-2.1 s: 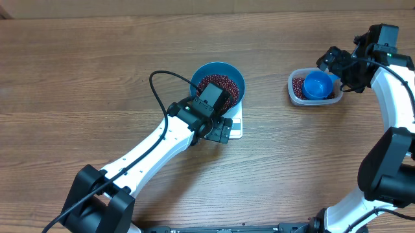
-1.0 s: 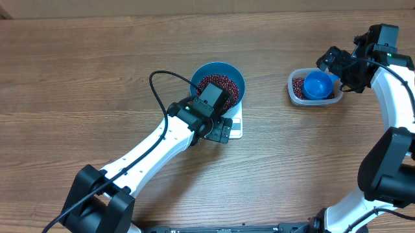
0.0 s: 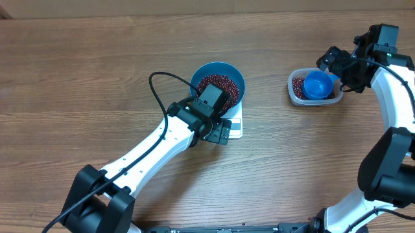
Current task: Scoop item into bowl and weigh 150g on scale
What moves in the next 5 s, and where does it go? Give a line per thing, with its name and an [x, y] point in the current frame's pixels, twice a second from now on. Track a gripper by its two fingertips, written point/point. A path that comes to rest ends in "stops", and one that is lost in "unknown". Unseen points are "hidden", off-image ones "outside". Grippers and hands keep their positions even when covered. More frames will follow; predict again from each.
robot's right gripper: [319, 64]/[343, 79] [319, 64]/[343, 79] [319, 64]/[343, 79] [319, 64]/[343, 79] [319, 64]/[343, 79] [318, 50]/[346, 64] [336, 47]/[372, 57] [308, 111]/[338, 121] [293, 110]/[323, 111] [292, 126]/[321, 127] [296, 130]/[326, 130]

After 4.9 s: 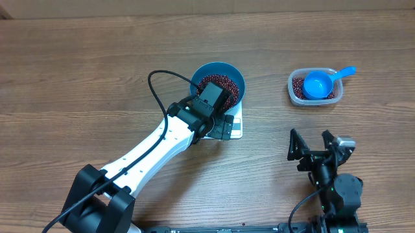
robot's left gripper: [195, 121]/[226, 127] [195, 121]/[226, 127] [195, 121]/[226, 127] [195, 121]/[226, 127] [195, 121]/[226, 127] [195, 121]/[226, 127] [189, 108]/[222, 112] [177, 111]/[210, 114] [180, 121]/[210, 125] [172, 130]/[201, 136] [150, 134]/[180, 137]

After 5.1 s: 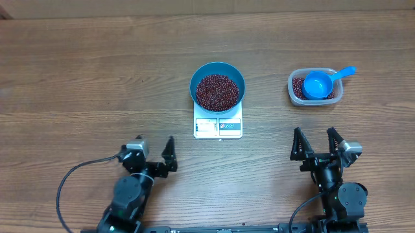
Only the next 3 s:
robot's left gripper: [142, 137]/[172, 138] [114, 137]/[149, 135] stops

